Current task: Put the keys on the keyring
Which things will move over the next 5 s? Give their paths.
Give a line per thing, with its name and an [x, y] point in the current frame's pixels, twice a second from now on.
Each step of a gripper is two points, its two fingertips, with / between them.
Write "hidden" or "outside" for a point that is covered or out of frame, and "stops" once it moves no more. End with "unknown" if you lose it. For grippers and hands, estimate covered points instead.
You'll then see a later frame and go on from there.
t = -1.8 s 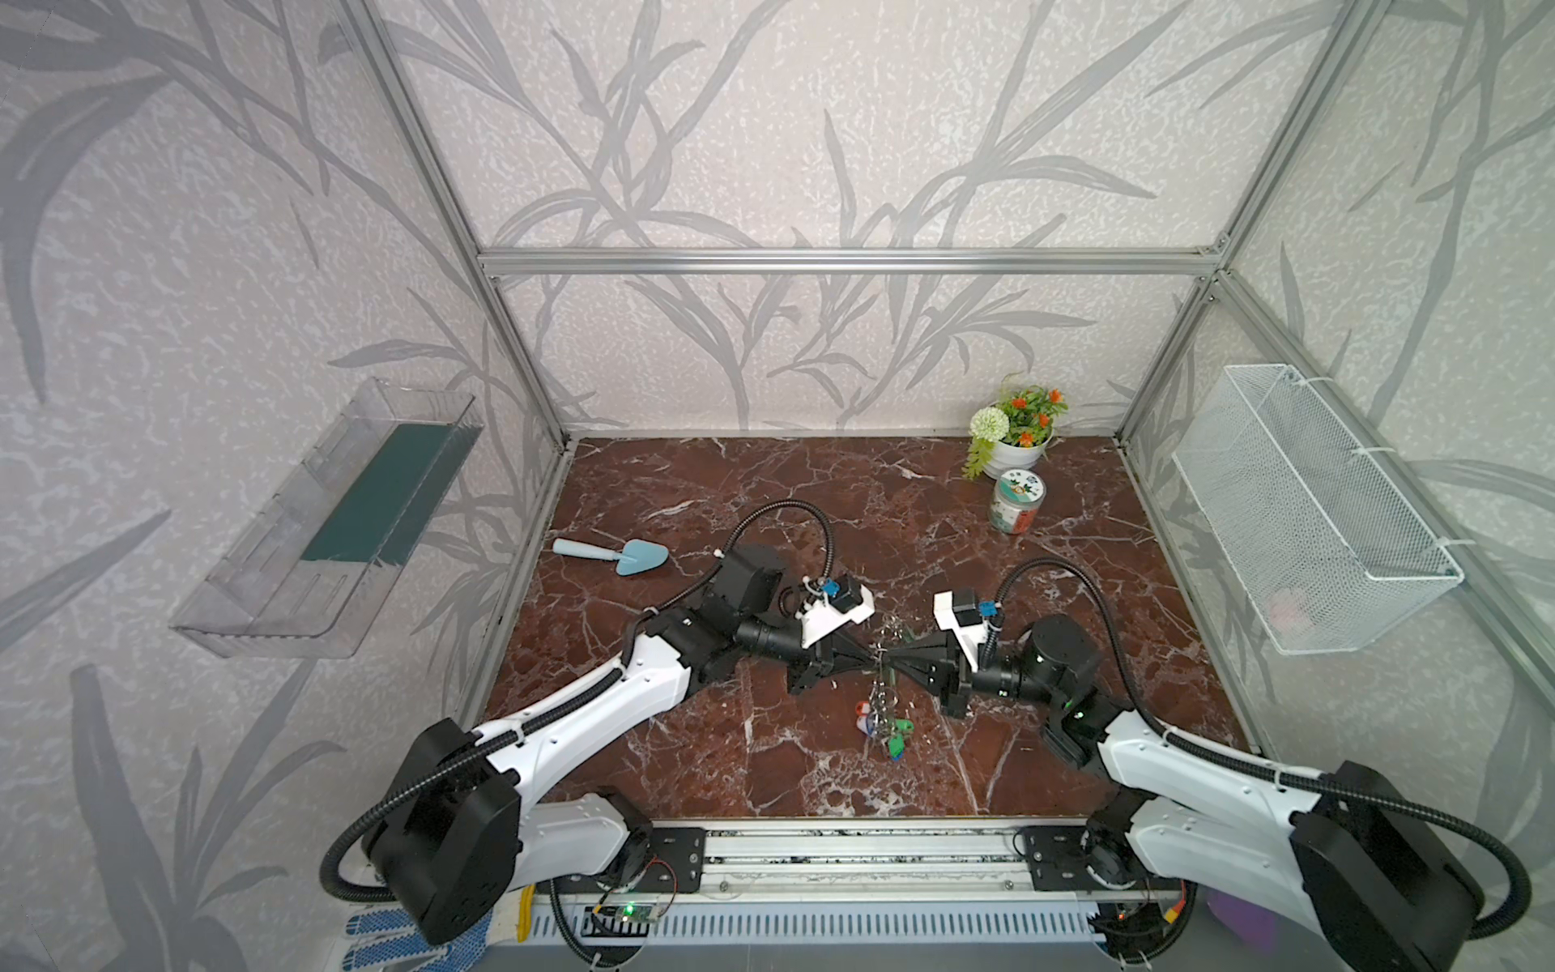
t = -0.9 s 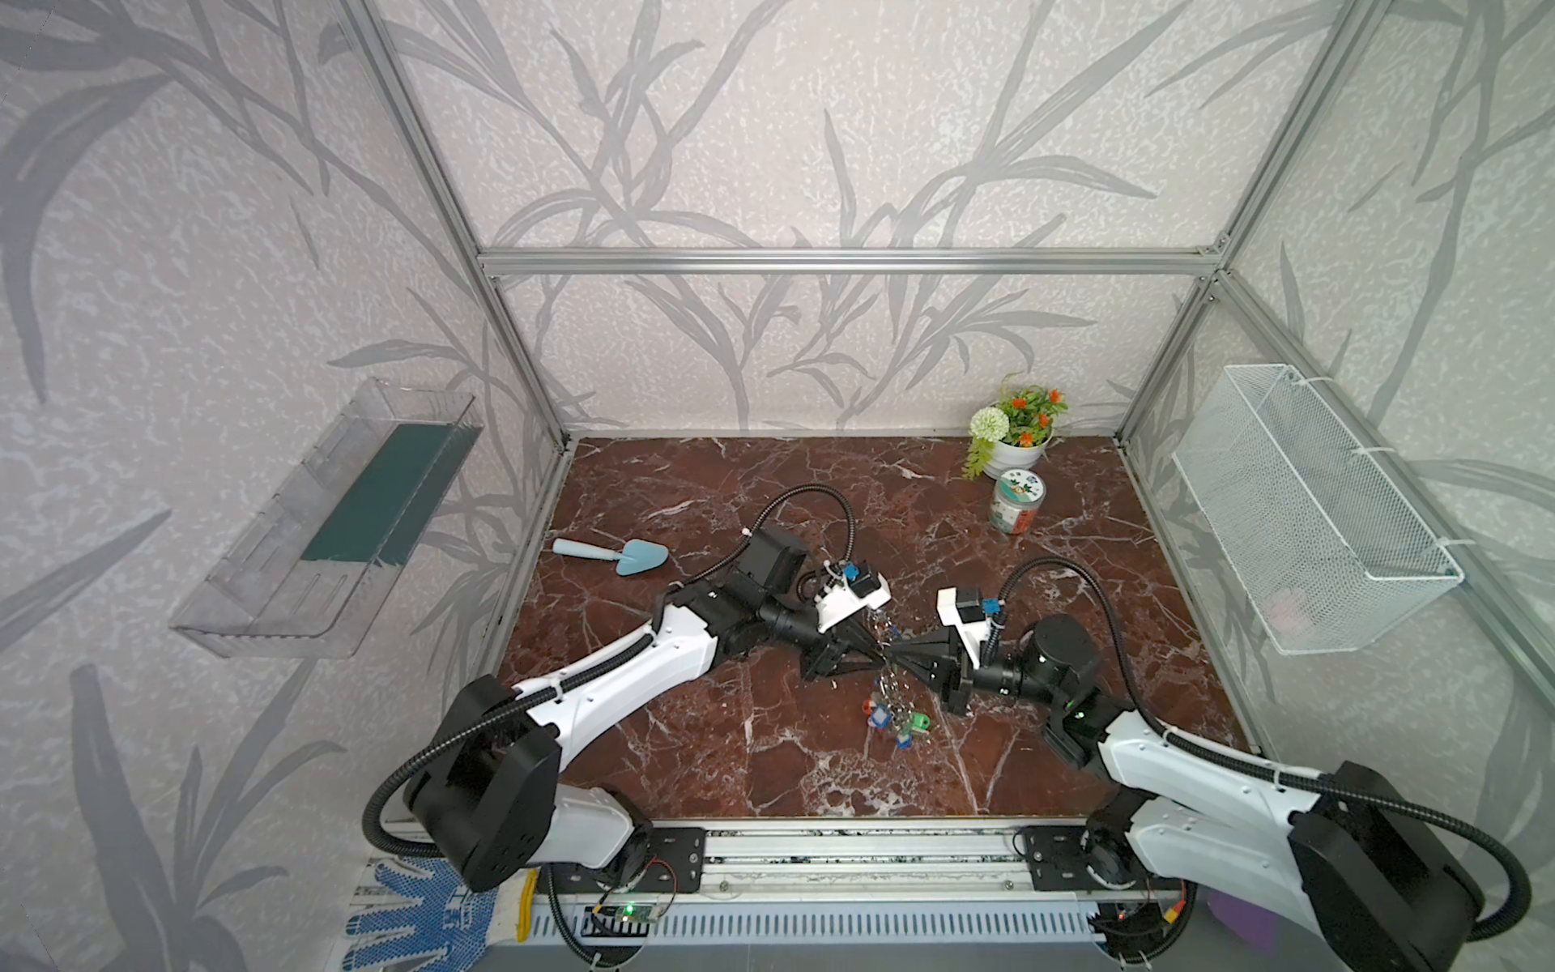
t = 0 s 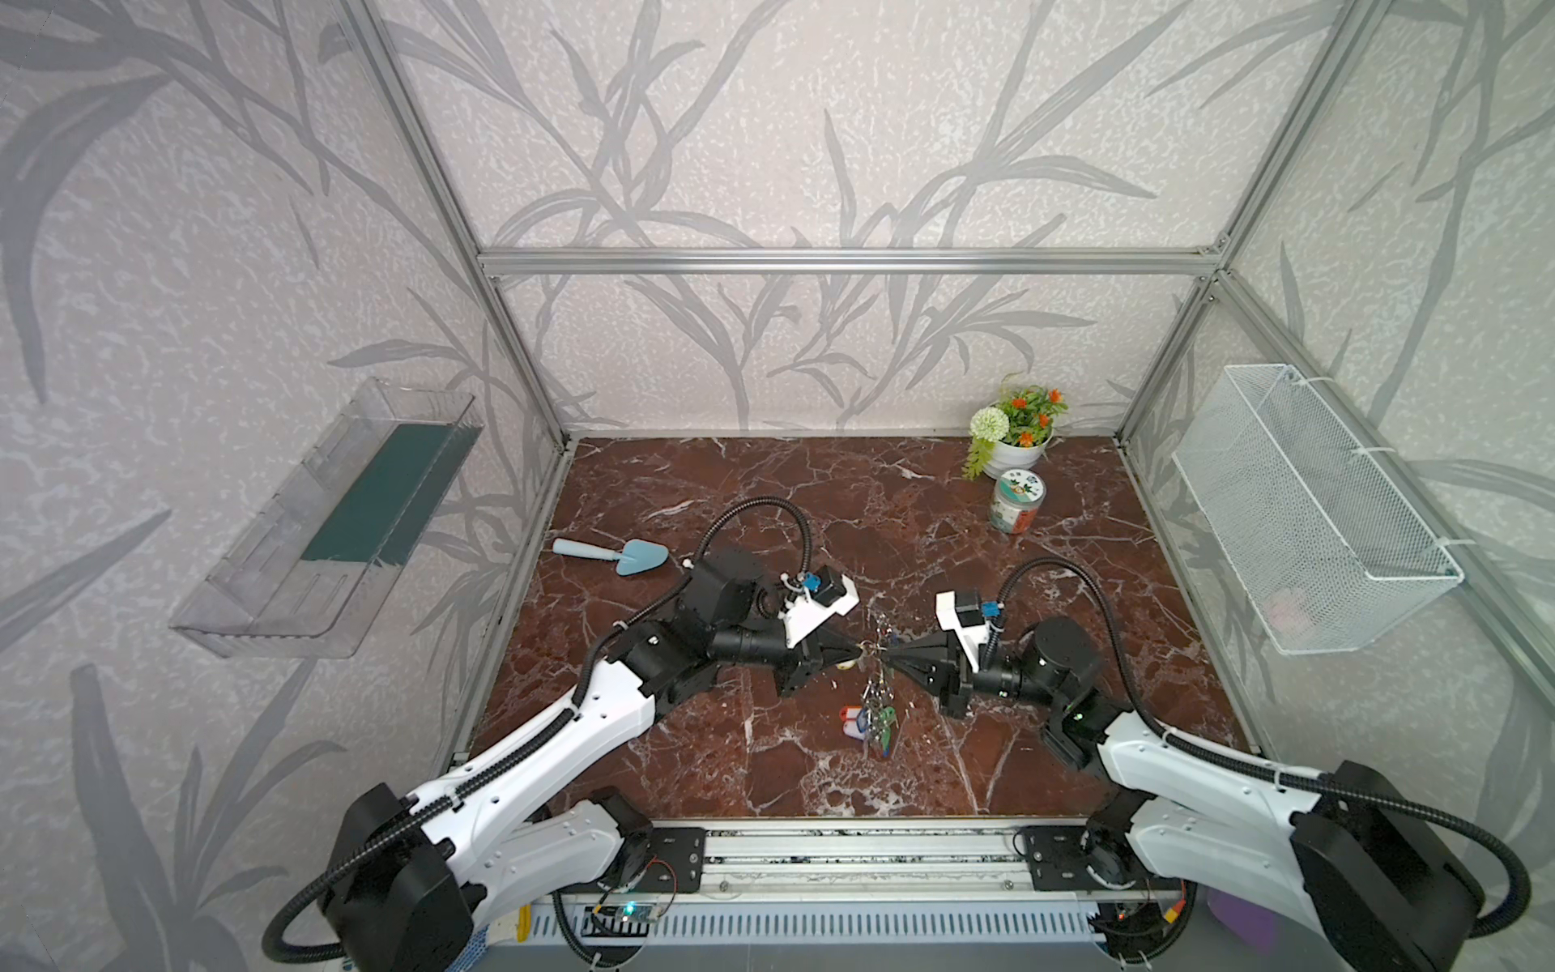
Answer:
large metal keyring with colorful tagged keys: [875, 683] [875, 683] [875, 683] [875, 683] [875, 683] [875, 683] [875, 683] [855, 654] [807, 636] [845, 646] [858, 644]
left gripper: [863, 649]/[858, 656] [873, 647]/[868, 654] [868, 649]/[863, 656] [860, 651]/[855, 659] [865, 646]/[860, 654] [860, 649]/[855, 656] [841, 629]/[836, 637] [821, 639]/[812, 651] [820, 631]/[814, 645] [821, 634]/[814, 646] [771, 606]/[788, 611]
right gripper: [882, 644]/[882, 659] [884, 644]/[884, 659] [882, 645]/[882, 659] [880, 646]/[880, 659] [880, 644]/[880, 656] [880, 646]/[880, 656] [877, 642]/[877, 649] [841, 610]/[841, 617] [834, 609]/[835, 616] [897, 612]/[899, 620] [942, 586]/[961, 599]

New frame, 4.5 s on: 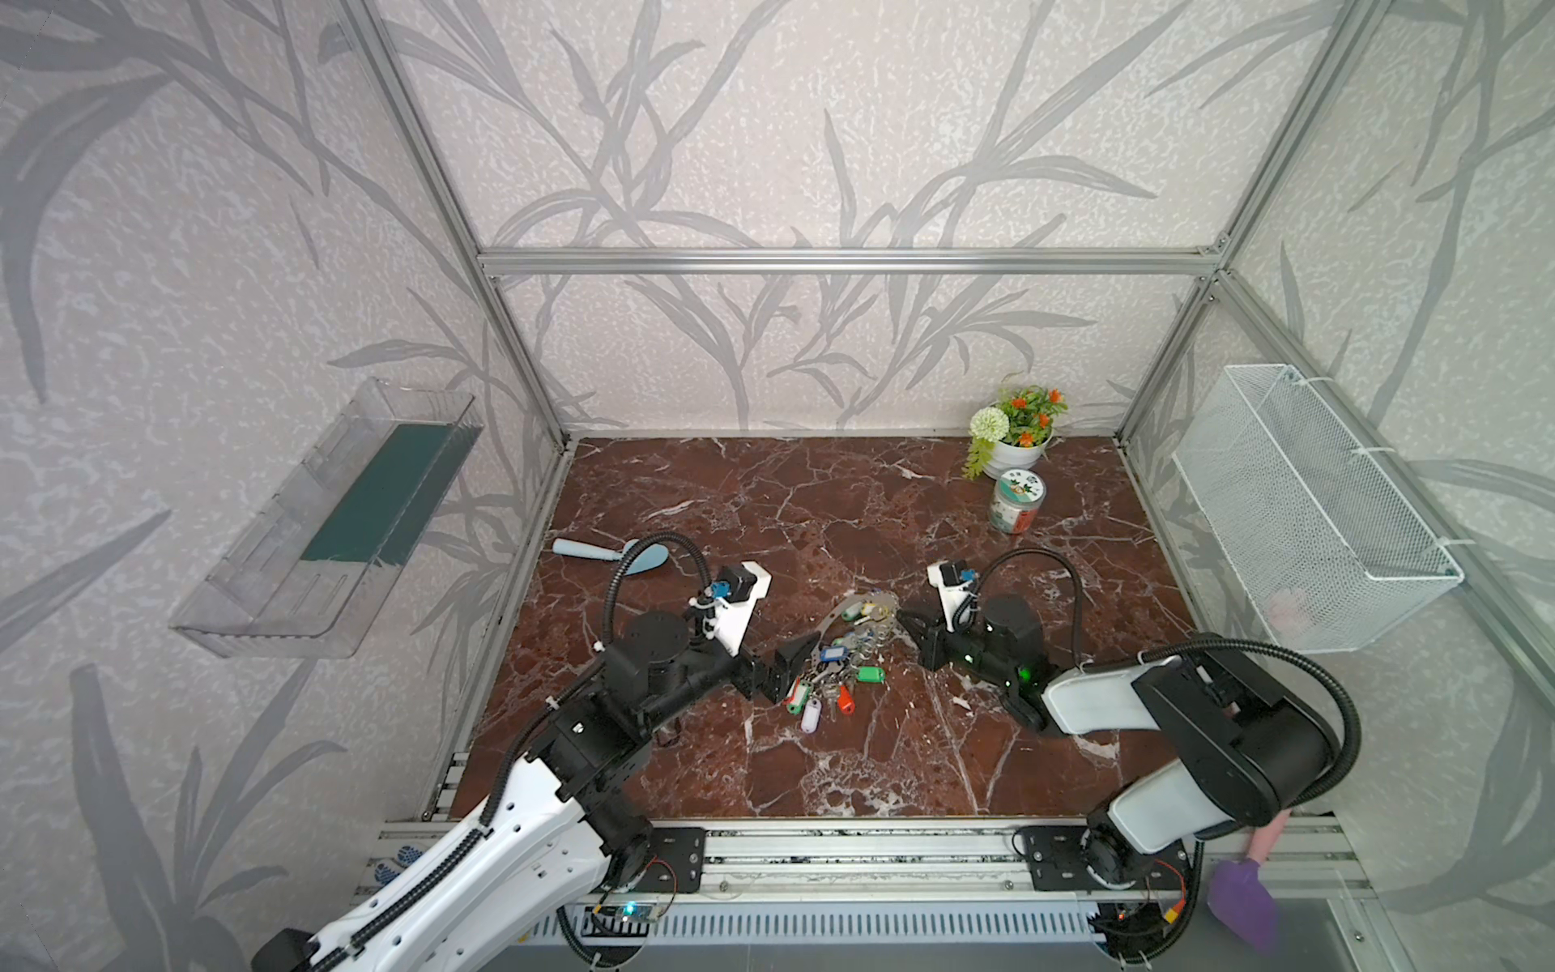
left gripper: [821, 634]/[814, 646] [771, 606]/[788, 611] [722, 578]/[763, 576] [627, 577]/[676, 574] [613, 578]/[669, 574] [615, 566]/[673, 561] stops
right gripper: [897, 612]/[899, 620] [942, 586]/[961, 599] [986, 559]/[1023, 578] [1014, 578]/[1059, 589] [1021, 583]/[1066, 587] [1014, 575]/[1059, 577] [1003, 573]/[1046, 574] stops

